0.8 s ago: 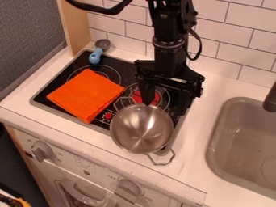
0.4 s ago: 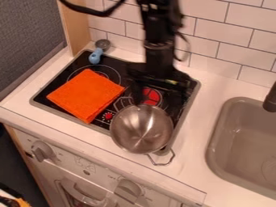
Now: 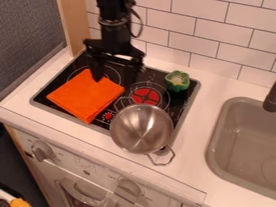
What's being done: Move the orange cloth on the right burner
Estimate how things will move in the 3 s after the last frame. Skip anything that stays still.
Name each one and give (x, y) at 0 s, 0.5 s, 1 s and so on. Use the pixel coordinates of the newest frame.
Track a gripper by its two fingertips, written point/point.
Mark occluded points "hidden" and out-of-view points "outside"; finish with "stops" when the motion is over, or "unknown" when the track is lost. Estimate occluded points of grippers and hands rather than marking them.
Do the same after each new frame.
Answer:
orange cloth: (85, 95) (85, 95) (85, 95) (102, 84) (126, 81) (147, 82) (151, 84)
green toy pepper half: (177, 81) (177, 81) (177, 81) (177, 81) (181, 83) (186, 86) (193, 89)
black robot gripper: (97, 81)/(129, 89) (87, 83)/(115, 92) (85, 89)/(110, 99) (103, 82)/(127, 88) (127, 78)/(152, 84) (146, 73)/(172, 81) (142, 65)/(171, 72)

